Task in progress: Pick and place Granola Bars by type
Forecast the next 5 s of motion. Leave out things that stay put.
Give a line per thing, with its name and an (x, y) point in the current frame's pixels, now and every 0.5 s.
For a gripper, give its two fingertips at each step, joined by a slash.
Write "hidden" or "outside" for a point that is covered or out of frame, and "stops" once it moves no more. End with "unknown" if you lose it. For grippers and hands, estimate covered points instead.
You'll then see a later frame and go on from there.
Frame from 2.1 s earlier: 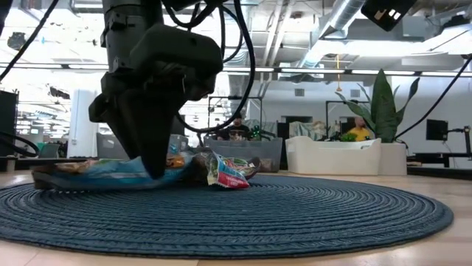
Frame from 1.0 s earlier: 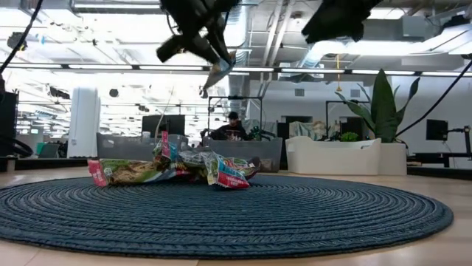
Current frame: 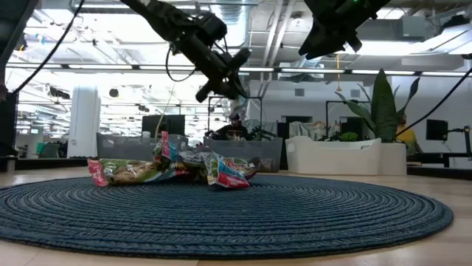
blue granola bar with brown ends: (237, 107) (248, 132) (247, 159) (247, 159) (247, 159) (247, 159) (247, 159) (247, 159) hidden hidden hidden
blue granola bar with brown ends: (230, 166) (230, 166) (230, 166) (230, 166) (230, 166) (230, 166) (230, 166) (229, 166) (235, 151) (240, 144) (245, 138)
robot's left gripper: (244, 99)/(246, 97) (241, 114)/(248, 108) (252, 96)/(257, 88) (222, 87)/(224, 80) (225, 129)/(227, 125) (222, 159)/(222, 159) (221, 161)/(221, 159) (218, 178)/(217, 178) (232, 161)/(233, 161) (260, 112)/(262, 112) (244, 109)/(246, 109)
robot's right gripper: (299, 54)/(305, 58) (299, 54)/(305, 58) (298, 53)/(302, 58) (297, 51)/(302, 56) (299, 48)/(302, 53) (303, 44)/(304, 52) (309, 37)/(308, 48) (313, 38)/(311, 49) (313, 38)/(311, 49) (306, 46)/(306, 54) (297, 51)/(301, 56)

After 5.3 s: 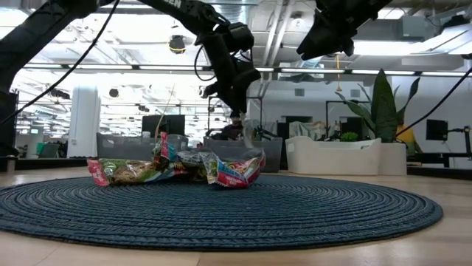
blue granola bar with brown ends: (249, 134) (249, 147) (249, 160) stops
green granola bar with red ends: (167, 153) (167, 153) (167, 153) (167, 153) (167, 153) (167, 153) (166, 153) (170, 148) (171, 128) (148, 107) (138, 128)
green granola bar with red ends: (217, 170) (217, 170) (217, 170) (217, 170) (217, 170) (220, 170) (223, 171) (224, 170) stops
robot's left gripper: (240, 112)/(244, 112) (240, 113)/(246, 109) (229, 61)/(231, 57) (186, 88)/(191, 84) (152, 122)/(173, 114) (147, 152)/(174, 140) (152, 171)/(181, 159) (165, 165)/(173, 162) (184, 134)/(188, 132) (142, 109)/(144, 108) (134, 115)/(144, 113)
robot's right gripper: (297, 53)/(301, 58) (297, 52)/(301, 57) (305, 35)/(306, 43) (314, 34)/(315, 43) (315, 35)/(315, 44) (315, 35)/(315, 44) (315, 34)/(315, 43) (314, 34)/(314, 43) (300, 17)/(300, 27) (294, 22)/(295, 30) (293, 26)/(294, 33)

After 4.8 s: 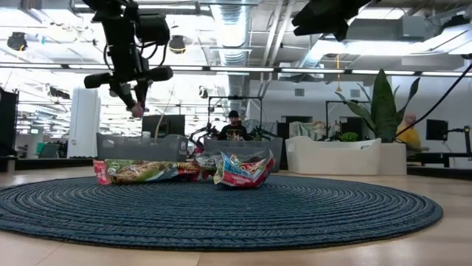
green granola bar with red ends: (137, 110) (140, 154) (140, 157) (140, 157) hidden hidden hidden hidden (140, 160) stops
green granola bar with red ends: (147, 171) (147, 171) (147, 171) (147, 171) (147, 171) (150, 171) (149, 149) (147, 117) (144, 86) (143, 108) (143, 142)
green granola bar with red ends: (227, 170) (227, 170) (227, 170) (227, 170) (227, 170) (230, 170) (227, 171) (222, 172) (216, 173) stops
robot's left gripper: (136, 113)/(142, 113) (141, 114)/(156, 111) (172, 92)/(182, 80) (157, 87)/(168, 69) (156, 149)/(167, 145) (148, 172)/(158, 173) (157, 163)/(159, 163) (158, 108)/(159, 108) (144, 77)/(144, 77) (147, 106)/(147, 106) (142, 115)/(146, 114)
robot's right gripper: (293, 24)/(294, 32) (292, 30)/(295, 36) (297, 23)/(297, 33) (308, 25)/(306, 35) (312, 25)/(310, 36) (312, 25)/(310, 36) (312, 26)/(310, 36) (308, 24)/(306, 34) (295, 20)/(296, 30) (287, 28)/(291, 35) (287, 29)/(291, 36)

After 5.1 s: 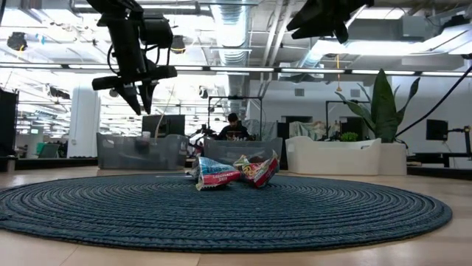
green granola bar with red ends: (215, 174) (215, 174) (215, 174) (215, 174) (216, 174) (217, 174) (216, 173) (198, 142) (168, 104) (155, 118) (156, 146)
robot's left gripper: (141, 115)/(148, 114) (178, 100)/(186, 94) (178, 72)/(191, 59) (190, 97)/(212, 78) (188, 162)/(214, 147) (194, 179)/(219, 166) (210, 176)/(215, 173) (197, 142)/(198, 141) (163, 95)/(164, 94) (146, 111)/(148, 110) (146, 124)/(154, 123)
robot's right gripper: (287, 29)/(291, 36) (288, 28)/(292, 36) (310, 8)/(309, 20) outside/(329, 15) (340, 5)/(333, 19) (340, 7)/(333, 21) (338, 9)/(331, 23) (325, 3)/(320, 16) (289, 7)/(290, 17) (282, 28)/(286, 34) (282, 31)/(286, 37)

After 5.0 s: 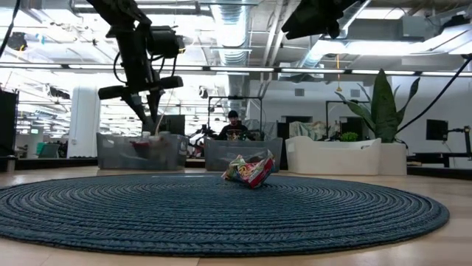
green granola bar with red ends: (156, 146) (164, 162) stops
green granola bar with red ends: (249, 171) (249, 171) (249, 171) (249, 171) (249, 171) (249, 171) (251, 171) (255, 171) (259, 171) (262, 171) (264, 171)
robot's left gripper: (146, 124)/(154, 123) (172, 117)/(182, 112) (206, 87)/(216, 78) (234, 101)/(246, 89) (227, 124)/(240, 114) (236, 141)/(251, 135) (238, 154)/(254, 149) (232, 169)/(249, 165) (247, 165)/(268, 158) (243, 167)/(272, 157) (245, 183)/(268, 176)
robot's right gripper: (282, 31)/(286, 37) (283, 29)/(286, 35) (294, 31)/(295, 40) (308, 25)/(307, 35) (320, 46)/(319, 54) (328, 50)/(326, 57) (330, 47)/(327, 53) stops

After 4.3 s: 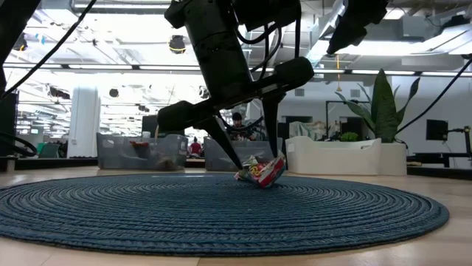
green granola bar with red ends: (261, 171) (263, 171) (265, 171) (253, 141) (193, 105) (166, 123) (154, 151) (155, 157) stops
robot's left gripper: (242, 167)/(273, 156) (247, 180)/(272, 171) (252, 180)/(262, 177) (248, 151)/(251, 150) (191, 104)/(193, 104) (158, 100)/(159, 101) (147, 103)/(156, 106) (152, 100)/(163, 104) (171, 77)/(183, 77) (189, 35)/(201, 29) (192, 28)/(203, 19)
robot's right gripper: (331, 45)/(328, 52) (331, 46)/(328, 52) (331, 46)/(328, 52) (323, 39)/(320, 46) (302, 19)/(301, 27) (294, 19)/(294, 25) (293, 22)/(294, 28) outside/(327, 5) (370, 12)/(363, 24) (381, 29)/(373, 40) (383, 55)/(374, 63)

